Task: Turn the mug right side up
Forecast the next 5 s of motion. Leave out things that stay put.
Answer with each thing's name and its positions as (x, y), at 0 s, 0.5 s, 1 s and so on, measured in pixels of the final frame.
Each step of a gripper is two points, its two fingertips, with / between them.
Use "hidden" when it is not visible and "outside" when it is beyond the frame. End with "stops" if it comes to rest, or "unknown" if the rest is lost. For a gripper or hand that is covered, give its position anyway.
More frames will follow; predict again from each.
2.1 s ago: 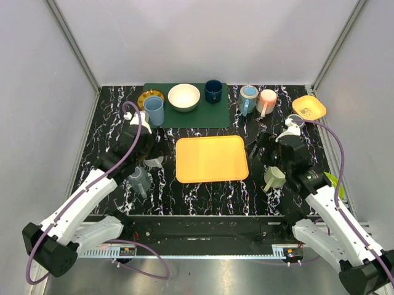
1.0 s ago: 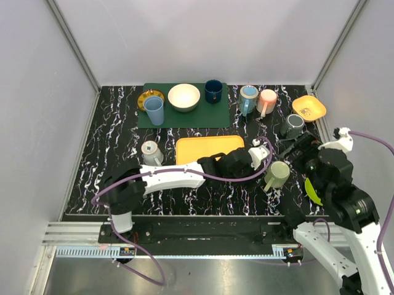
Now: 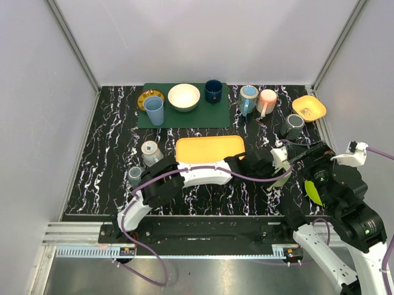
light green mug: (280, 175) (280, 174) (280, 173) (280, 173) (280, 173) (280, 173) (280, 173) (280, 173) (276, 174) (267, 168) (247, 138)
left gripper: (272, 184)/(276, 173) (271, 183)/(274, 174) (270, 183)/(272, 174) (270, 183)/(272, 174) (270, 183)/(270, 175) (270, 183)/(270, 176) (270, 183)/(269, 176) (270, 182)/(268, 176) (266, 181)/(265, 176) (257, 176)/(256, 171) (239, 153)/(237, 149)
right gripper: (291, 162)/(289, 144) (289, 162)/(287, 145) (286, 162)/(285, 146) (285, 163)/(284, 147) (285, 164)/(283, 147) (284, 164)/(283, 147) (284, 164)/(283, 147) (283, 164)/(282, 148) (284, 165)/(283, 148) (290, 166)/(287, 146) (289, 167)/(285, 146)

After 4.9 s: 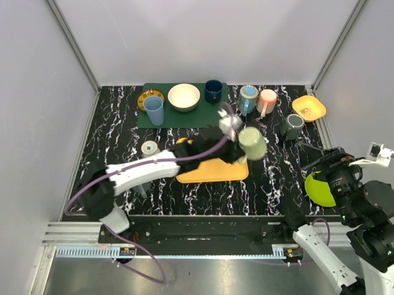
light green mug: (252, 144) (229, 116) (232, 121) (229, 116) (227, 111) (226, 121) (246, 123) (243, 136) (237, 136) (235, 136) (233, 137)
left gripper: (243, 159)/(241, 154) (224, 132)/(222, 129) (225, 137)/(223, 134) (225, 133)/(223, 130) (224, 129)/(222, 126) (221, 142)/(219, 137) (187, 145)/(185, 142) (180, 155)/(178, 151) (180, 156)/(178, 153) (181, 158)/(179, 155) (182, 160)/(180, 157)
right gripper: (302, 170)/(297, 144) (240, 159)/(238, 154) (229, 148)/(227, 143) (222, 140)/(221, 136) (221, 136)/(219, 133) (224, 147)/(222, 143) (242, 145)/(240, 141) (247, 153)/(243, 152) (240, 151)/(236, 150) (239, 151)/(234, 150) (239, 150)/(231, 149)

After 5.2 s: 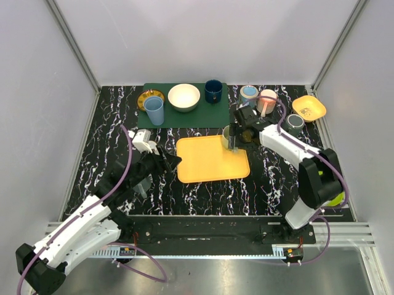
dark grey mug: (292, 127) (292, 127) hidden hidden hidden hidden (275, 111) (246, 122) (236, 127) (238, 127) (239, 128)
left gripper: (182, 160)/(180, 157) (183, 160)/(181, 157) (183, 161)/(182, 158) (185, 162)/(183, 159) (187, 162)/(185, 159) (192, 161)/(190, 159) (197, 160)/(195, 158) (226, 161)/(222, 155) (240, 153)/(236, 148) (241, 150)/(238, 146) (241, 150)/(239, 146)
right gripper: (239, 150)/(230, 148) (280, 135)/(275, 127) (281, 138)/(274, 130) (285, 135)/(280, 129) (283, 133)/(280, 129) (279, 131)/(276, 127) (273, 128)/(271, 125) (247, 138)/(245, 135) (239, 144)/(237, 140) (241, 145)/(239, 141) (242, 148)/(240, 144)

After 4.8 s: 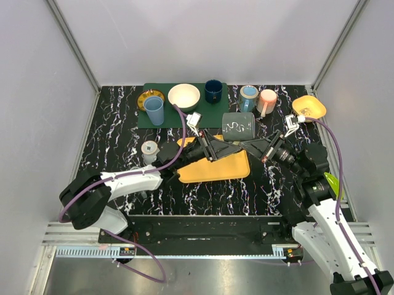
dark grey mug: (238, 127) (241, 129) (207, 122) (209, 129) (211, 136) (212, 141) hidden (212, 140) stops
left gripper: (242, 149)/(239, 146) (241, 151)/(238, 147) (209, 145)/(207, 142) (210, 149)/(206, 146) (211, 153)/(206, 151) (212, 155)/(207, 153) (211, 154)/(206, 152) (212, 158)/(202, 154) (184, 161)/(187, 145) (177, 171)/(182, 155) (177, 174)/(182, 158)
right gripper: (241, 146)/(239, 142) (243, 151)/(241, 146) (248, 154)/(244, 148) (254, 157)/(248, 149) (259, 160)/(252, 150) (263, 162)/(255, 151) (262, 162)/(255, 151) (264, 160)/(258, 149) (265, 123)/(258, 117) (267, 115)/(259, 111) (267, 114)/(259, 111)

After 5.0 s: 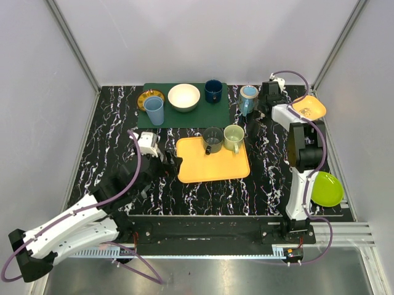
pink mug: (267, 102) (266, 102) (266, 102) (269, 112) (277, 136) (267, 133) (256, 132) (248, 137) (248, 135) (248, 134) (233, 139)
left gripper: (177, 174)/(182, 159) (178, 176)/(184, 159) (178, 176)/(184, 160) (180, 177)/(186, 161) (184, 178)/(190, 163) (203, 170)/(203, 162) (226, 166)/(222, 162) (249, 162)/(246, 157) (251, 160)/(248, 155) (251, 158)/(249, 154) (236, 162)/(233, 158)
right gripper: (267, 114)/(259, 111) (265, 112)/(259, 110) (265, 111)/(260, 110) (268, 121)/(263, 119) (275, 146)/(271, 143) (267, 146)/(264, 143) (259, 148)/(256, 144) (254, 152)/(251, 149) (254, 152)/(251, 148) (254, 152)/(251, 149) (254, 159)/(250, 152)

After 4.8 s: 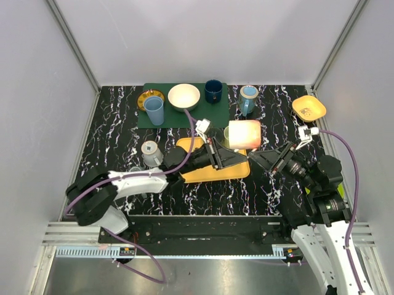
pink mug: (244, 135) (217, 144) (190, 152) (183, 150) (188, 146) (192, 142) stops
left gripper: (247, 160)/(245, 156) (219, 165)/(216, 162) (191, 169)/(186, 167) (185, 167)/(179, 165) (191, 163)/(183, 161) (196, 158)/(187, 156) (171, 150)/(166, 137) (162, 162)/(166, 147) (159, 164)/(167, 150) (156, 164)/(165, 153) (155, 164)/(163, 156)
right gripper: (251, 158)/(249, 152) (258, 161)/(252, 152) (264, 164)/(256, 151) (266, 165)/(256, 151) (264, 165)/(255, 152) (262, 165)/(253, 154) (261, 165)/(251, 153) stops

